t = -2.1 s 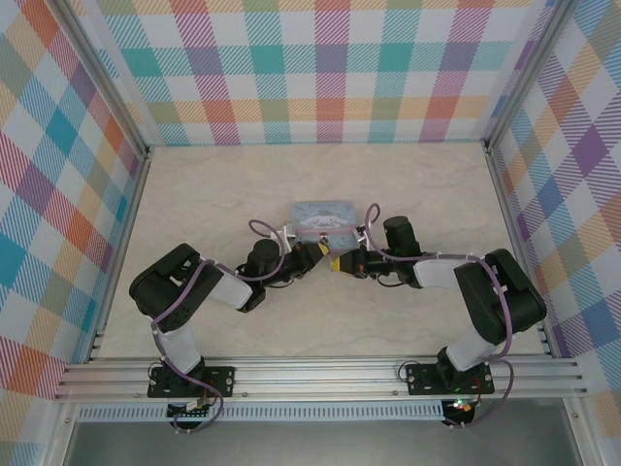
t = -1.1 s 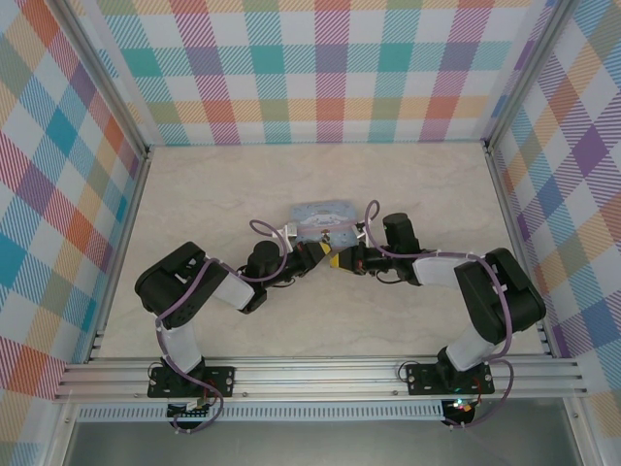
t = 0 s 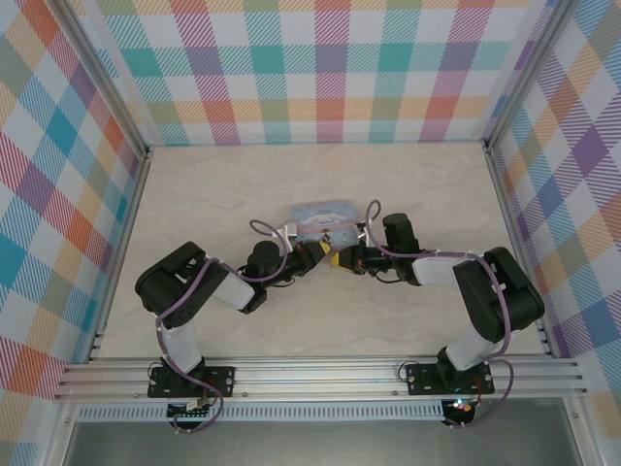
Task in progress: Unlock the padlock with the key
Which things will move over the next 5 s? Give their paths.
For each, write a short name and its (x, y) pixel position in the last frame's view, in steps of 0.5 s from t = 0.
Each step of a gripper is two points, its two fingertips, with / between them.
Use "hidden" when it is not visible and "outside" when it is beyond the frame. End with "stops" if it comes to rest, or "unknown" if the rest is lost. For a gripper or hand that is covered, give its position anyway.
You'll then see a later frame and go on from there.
small padlock: (326, 244) (326, 243) (327, 243) (327, 243) (328, 244) (328, 243) (328, 243) (325, 237) (325, 233) stops
robot's right gripper: (333, 262)/(333, 262) (333, 259)/(333, 259) (333, 259)/(333, 259) (334, 261)/(334, 261) (335, 261)/(335, 261) (334, 261)/(334, 261) (334, 260)/(334, 260) (332, 254)/(332, 254) (332, 250)/(332, 250) stops

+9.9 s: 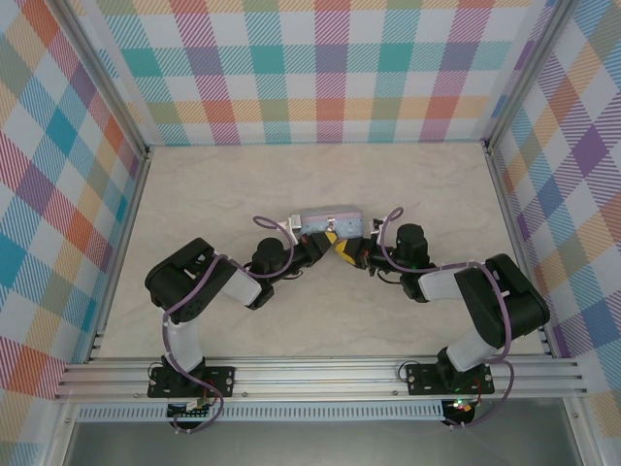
robot's right gripper: (338, 247)/(338, 247) (338, 248)/(338, 248) (338, 248)/(338, 248) (337, 245)/(337, 245) (343, 252)/(343, 252) (345, 250)/(345, 250) (344, 258)/(344, 258) (341, 256)/(342, 256) (340, 254)/(340, 254) (342, 250)/(342, 250) (341, 248)/(342, 248)

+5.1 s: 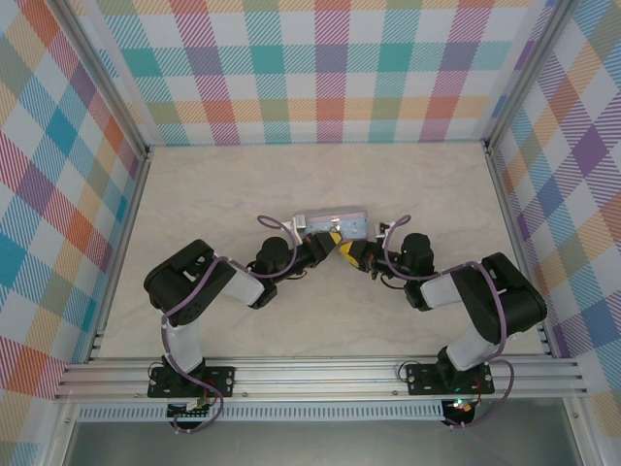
small padlock: (335, 232) (336, 232) (335, 232) (338, 234) (339, 234) (339, 234) (338, 235) (340, 236) (341, 237) (343, 240) (344, 242)
small silver key: (340, 245) (341, 245) (337, 246) (343, 247) (343, 247) (342, 246) (341, 248) (343, 248) (344, 249) (345, 252) (347, 255)
robot's right gripper: (343, 247)/(343, 247) (345, 247)/(345, 248) (337, 248)/(337, 248) (346, 249)/(346, 249) (347, 249)/(347, 249) (343, 249)/(343, 249) (343, 250)/(343, 250) (344, 250)/(344, 250) (347, 251)/(347, 251) (348, 255)/(348, 255) (349, 259)/(349, 259)

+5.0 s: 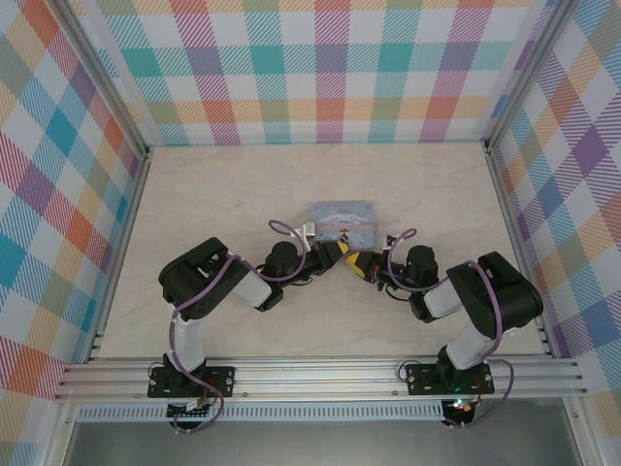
light blue tin box with pink trim: (344, 226) (345, 227) (346, 228) (346, 228) (346, 227) (345, 225) (344, 223) (344, 223) (342, 225) (334, 231) (323, 233)
small padlock: (344, 242) (345, 242) (345, 242) (345, 243) (345, 243) (344, 238) (343, 234) (342, 233) (339, 234) (327, 242) (316, 240)
robot's left gripper: (346, 248)/(347, 248) (346, 249)/(347, 248) (347, 248)/(348, 248) (347, 249)/(348, 248) (347, 249)/(348, 248) (346, 248)/(347, 247) (346, 240)/(347, 240) (346, 239)/(346, 238) (345, 236)/(345, 236) (326, 249)/(327, 248) (317, 244)/(318, 243)
robot's right gripper: (349, 259)/(349, 259) (349, 258)/(349, 258) (350, 258)/(350, 259) (350, 259)/(350, 259) (349, 259)/(349, 259) (350, 256)/(350, 256) (349, 248)/(349, 248) (353, 245)/(353, 245) (355, 242)/(355, 242) (354, 239)/(354, 240) (353, 245)/(353, 246)

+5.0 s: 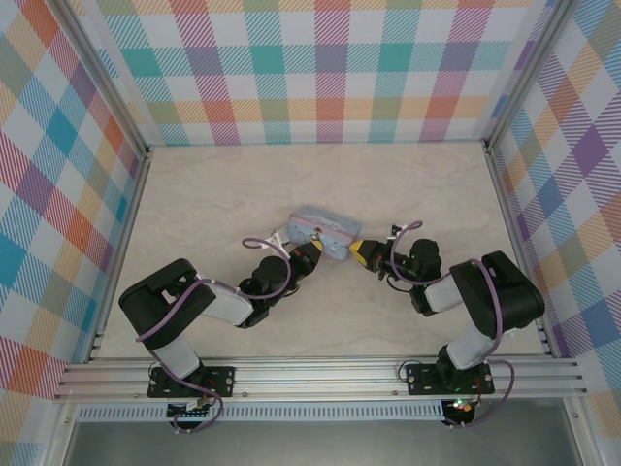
light blue tin box with pink trim: (323, 233) (312, 229) (311, 228) (310, 226) (310, 225) stops
robot's right gripper: (353, 245)/(353, 245) (345, 233)/(345, 234) (351, 242)/(351, 242) (339, 249)/(339, 249) (336, 250)/(336, 250) (333, 249)/(333, 249) (333, 250)/(333, 250) (333, 248)/(333, 248) (331, 247)/(331, 247) (329, 247)/(329, 247) (324, 249)/(325, 249)

